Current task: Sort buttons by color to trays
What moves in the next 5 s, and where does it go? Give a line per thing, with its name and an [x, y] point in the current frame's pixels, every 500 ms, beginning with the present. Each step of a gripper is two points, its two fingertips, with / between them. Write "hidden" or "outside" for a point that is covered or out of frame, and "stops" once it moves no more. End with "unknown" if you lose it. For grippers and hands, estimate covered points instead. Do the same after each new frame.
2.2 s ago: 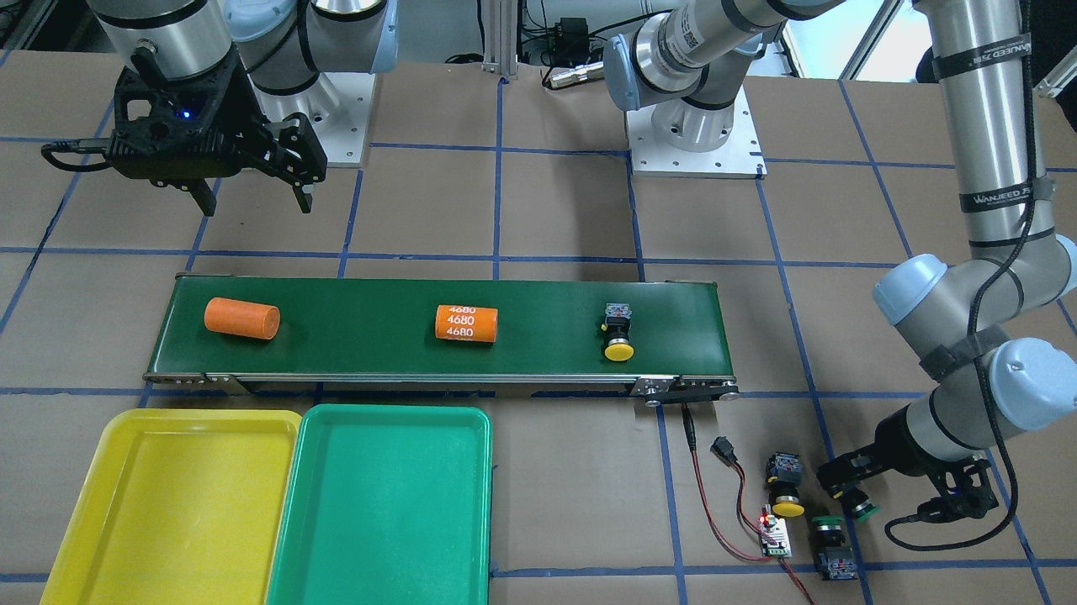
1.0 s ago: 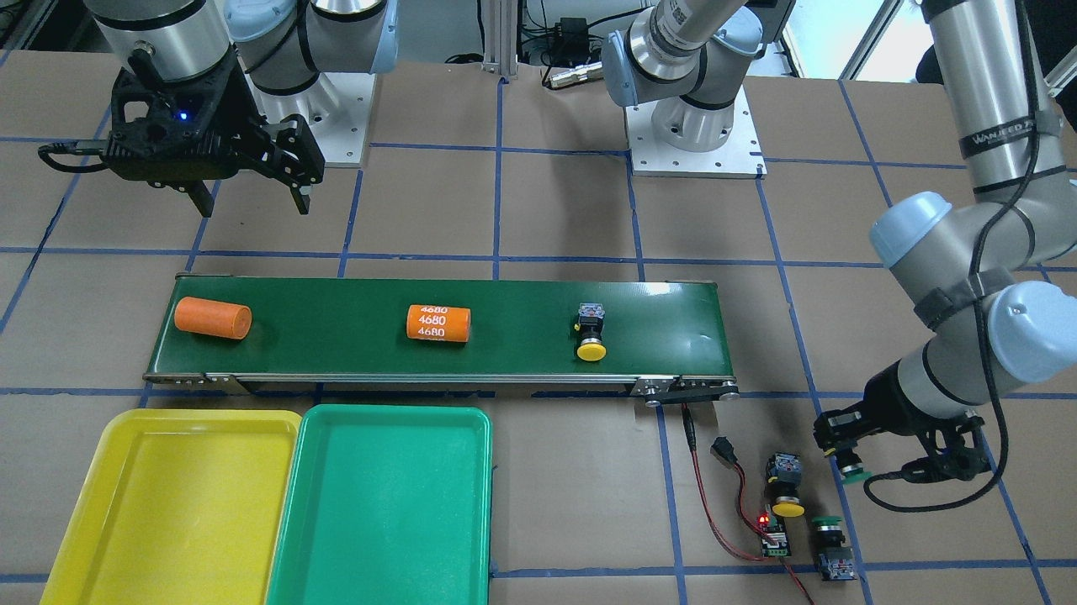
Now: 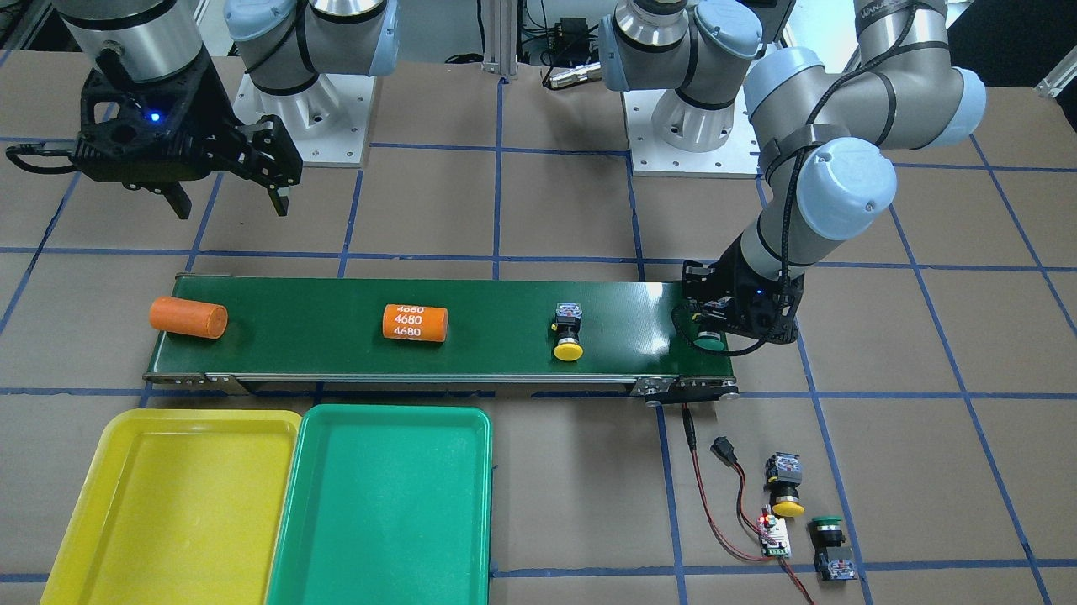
plain orange cylinder: [188, 318] [175, 317] [162, 316] [142, 313] [118, 309] stops
orange cylinder labelled 4680: [416, 323] [403, 323] [391, 323] [378, 322] [366, 321] [352, 321] [339, 321] [325, 321] [311, 321] [298, 321] [286, 321]
yellow push button: [567, 333] [555, 332] [542, 331] [530, 331] [519, 331] [506, 331] [493, 331] [480, 331] [466, 331] [452, 331] [439, 331]
green push button: [708, 324] [700, 327] [692, 329] [682, 329] [671, 329] [659, 329] [647, 329] [635, 329] [621, 329] [608, 329] [595, 329]
green push button: [831, 548] [831, 548] [831, 548] [831, 548] [831, 548] [831, 548] [831, 548] [832, 547] [842, 541] [852, 503] [811, 402]
robot's left gripper: [720, 313]/[694, 307] [717, 316]/[692, 309] [722, 319]/[682, 309] [772, 331]/[708, 318] [877, 413]/[806, 407] [927, 534]/[854, 529] [898, 562]/[833, 559] [872, 562]/[812, 559] [853, 559]/[820, 558] [861, 525]/[833, 524] [818, 413]/[790, 411]
robot's right gripper: [279, 211]/[190, 213] [229, 204]/[138, 208] [241, 187]/[154, 192] [256, 205]/[173, 207] [262, 222]/[182, 224] [256, 211]/[174, 237] [250, 218]/[180, 271] [282, 220]/[241, 284] [308, 227]/[285, 291] [314, 247]/[302, 310] [305, 260]/[290, 324]

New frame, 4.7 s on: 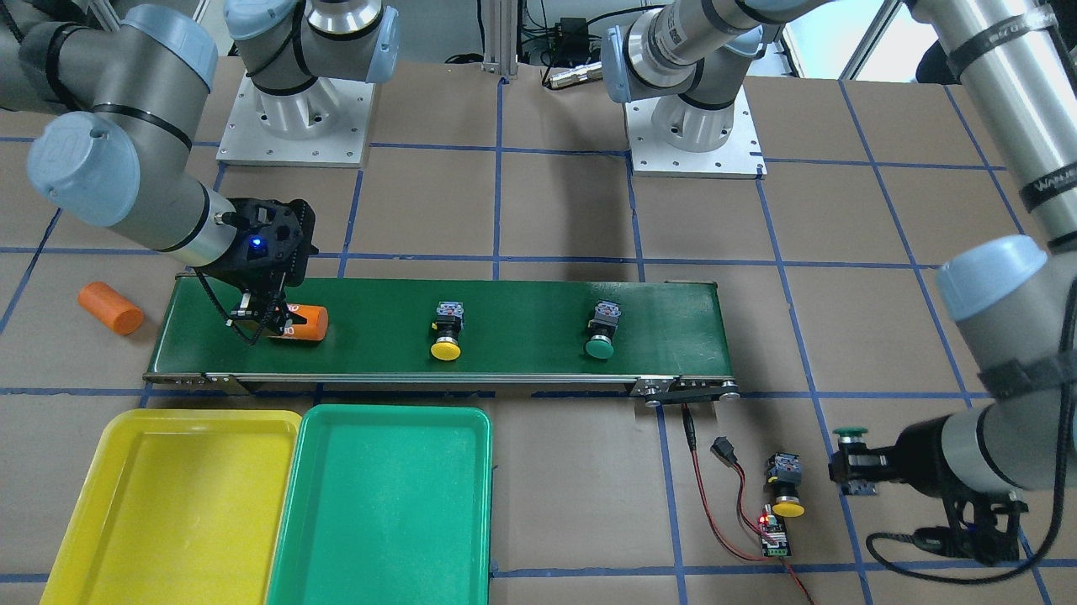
orange cylinder labelled 4680: [293, 321] [279, 321] [265, 321] [249, 321] [237, 321] hidden [202, 321] [193, 321] [181, 320] [169, 319] hidden
yellow push button: [446, 331] [432, 331] [420, 331] [407, 331] [394, 331] [380, 331] [366, 331] [351, 333] [334, 336] [318, 339] [256, 386]
green push button: [602, 329] [589, 329] [575, 329] [563, 329] [550, 329] [538, 329] [525, 329] [512, 329] [499, 329] [485, 329] [473, 329]
green push button: [857, 460] [773, 361] [721, 342] [704, 333] [688, 326] [673, 326] [660, 326] [647, 326] [635, 326] [622, 326] [609, 326]
yellow push button: [784, 484] [784, 484] [784, 484] [784, 484] [784, 484] [784, 484] [784, 484] [789, 480] [797, 475] [805, 470] [779, 401]
robot's left gripper: [857, 476]/[828, 474] [779, 373]/[752, 371] [721, 351]/[695, 349] [710, 337]/[683, 334] [745, 337]/[685, 332] [833, 394]/[765, 392] [853, 472]/[787, 469] [827, 486]/[766, 483] [811, 484]/[770, 482] [809, 476]/[781, 474] [808, 397]/[778, 396]
robot's right gripper: [312, 254]/[301, 317] [306, 260]/[282, 323] [326, 265]/[275, 312] [341, 276]/[284, 310] [346, 300]/[292, 324] [342, 309]/[287, 327] [343, 315]/[285, 325] [369, 316]/[310, 323] [362, 318]/[303, 324] [336, 326]/[304, 328] [286, 369]/[254, 371]

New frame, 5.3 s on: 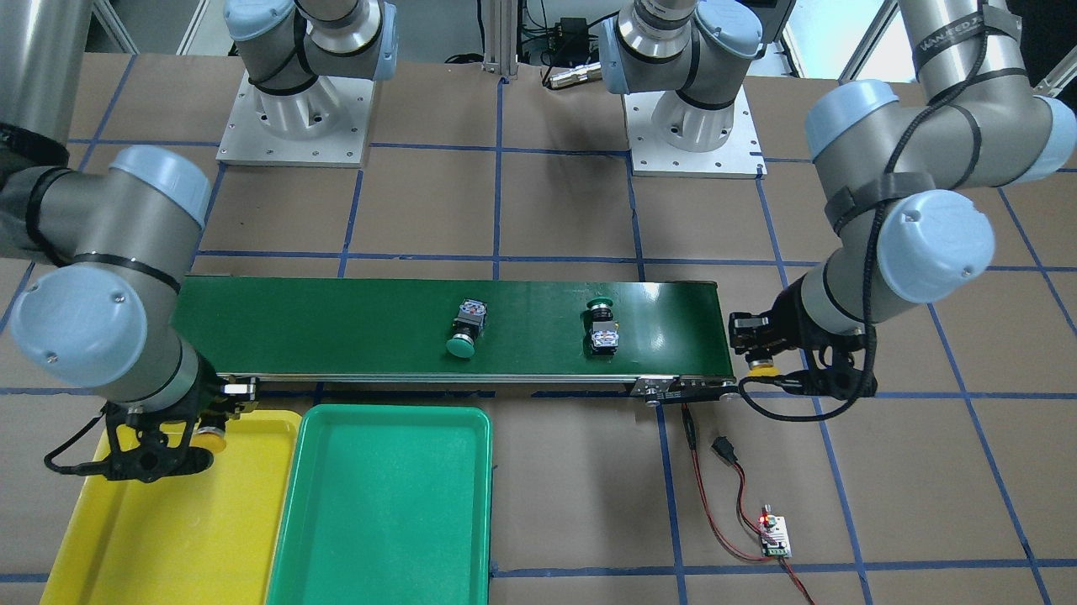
yellow push button: [212, 422] [156, 466] [116, 497] stops
green push button: [466, 329] [453, 328] [441, 328] [429, 328] [418, 328] [406, 328] [394, 328] [383, 328] [374, 332] [360, 363] [339, 435]
green push button: [601, 326] [589, 326] [578, 326] [567, 326] [555, 326] [543, 326] [531, 326] [519, 326] [506, 326] [493, 326] [480, 326]
yellow push button: [759, 350] [732, 342] [709, 336] [697, 337] [685, 338] [673, 337] [662, 337] [650, 336] [637, 336] [624, 336] [612, 336]
robot's left gripper: [768, 350]/[739, 349] [732, 326]/[704, 325] [722, 331]/[693, 330] [748, 323]/[685, 320] [794, 260]/[719, 257] [798, 190]/[721, 186] [783, 198]/[708, 196] stops
robot's right gripper: [234, 409]/[199, 412] [149, 473]/[113, 480] [132, 480]/[89, 489] [147, 467]/[70, 483] [160, 409]/[82, 423] [240, 333]/[169, 337] [353, 328]/[288, 324] [397, 334]/[334, 327] [395, 335]/[343, 330] [376, 355]/[353, 353] [356, 439]/[331, 438]

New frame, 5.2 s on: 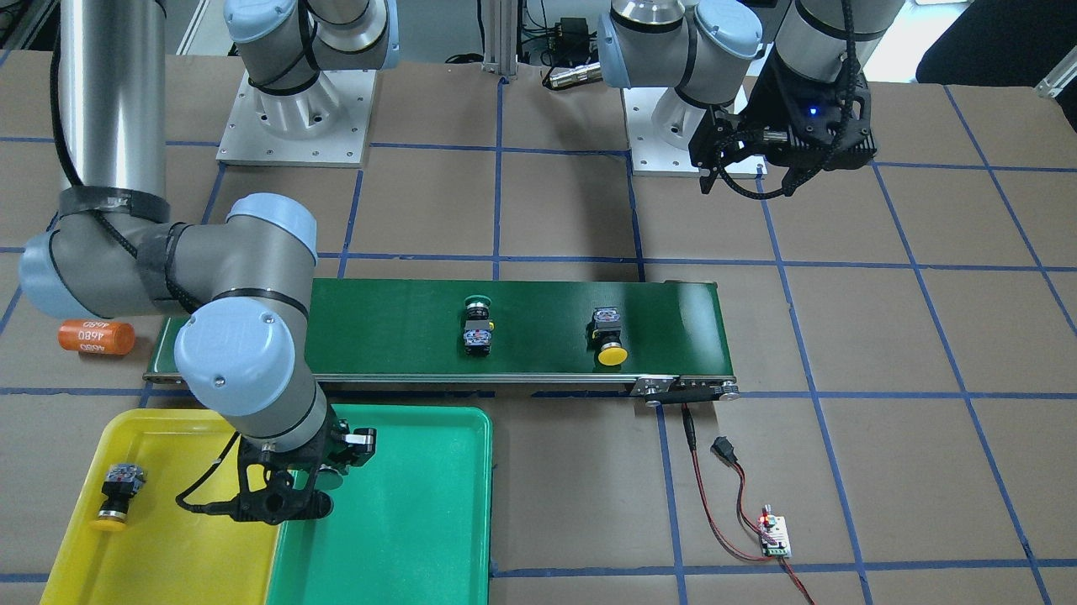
green push button: [332, 459] [327, 472] [322, 486] [320, 494] [320, 494] [320, 494] [320, 494] [320, 494] [320, 494] [320, 494] hidden
green push button: [476, 326] [463, 326] [450, 326] [437, 326] [425, 325] [412, 324] [399, 324] [390, 337] [369, 409] [349, 485] [351, 496]
yellow push button: [608, 336] [595, 336] [583, 336] [570, 336] [557, 336] [544, 336] [530, 336] [517, 336] [504, 336] [492, 336] [478, 336]
robot's right gripper: [343, 463]/[318, 464] [326, 497]/[300, 500] [343, 483]/[279, 489] [328, 413]/[251, 421] [345, 325]/[274, 329] [414, 310]/[350, 310] [425, 315]/[370, 314] [408, 326]/[385, 326] [392, 396]/[367, 397] [365, 468]/[339, 469] [363, 477]/[333, 478]

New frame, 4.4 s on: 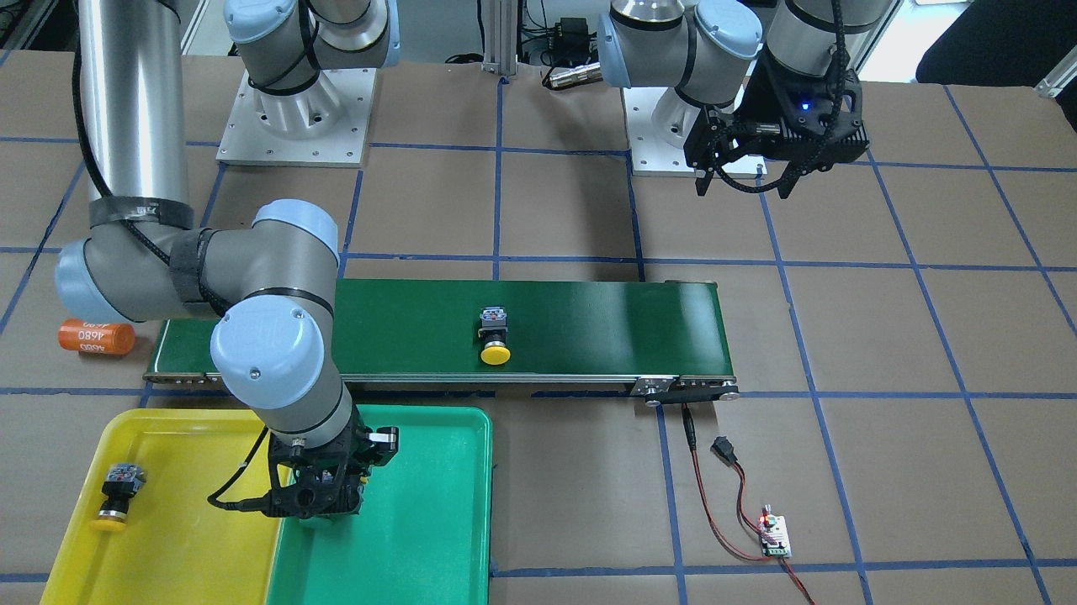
yellow push button: [493, 336] [479, 336] [466, 336] [453, 336] [440, 335] [427, 334] [417, 334] [409, 333] [402, 334] [393, 337] [384, 341]
robot's right gripper: [366, 463]/[341, 465] [363, 477]/[335, 479] [356, 441]/[303, 444] [315, 328]/[260, 333] [328, 287]/[275, 291] [375, 293]/[323, 293] [413, 315]/[363, 314] [418, 319]/[369, 318] [419, 320]/[371, 319] [415, 322]/[374, 322] [400, 332]/[377, 333]

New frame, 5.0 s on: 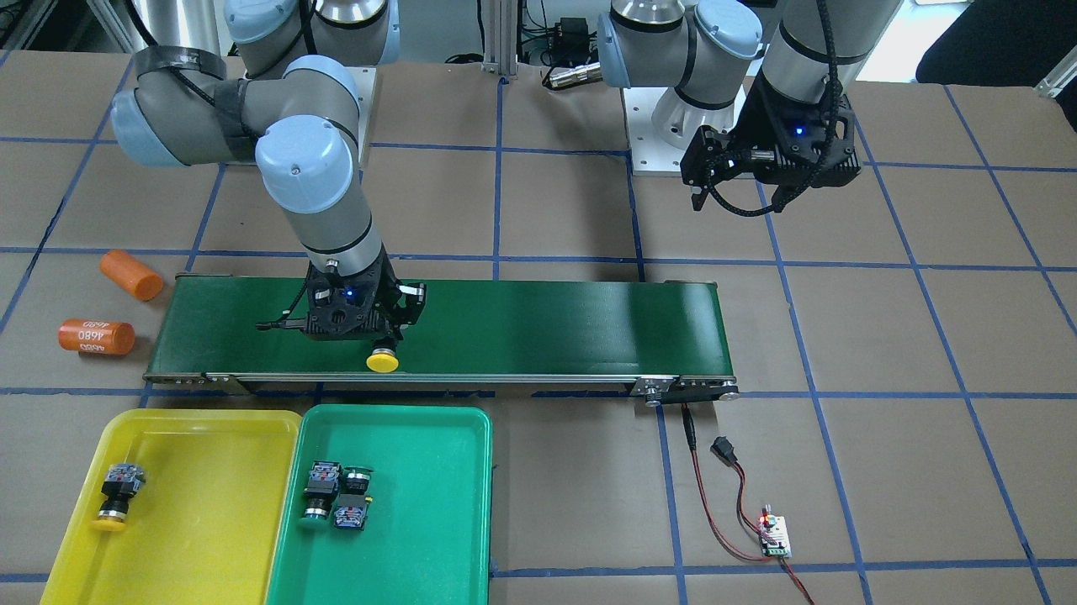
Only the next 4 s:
yellow push button: [384, 341] [306, 396] [252, 440] [199, 485] [175, 504] stops
robot's right gripper: [399, 333]/[376, 334] [310, 388]/[284, 389] [197, 475]/[171, 477] [190, 488]/[150, 493] [195, 427]/[118, 433] [294, 274]/[210, 275] [345, 203]/[260, 209] [328, 209]/[240, 213] [325, 207]/[236, 211]

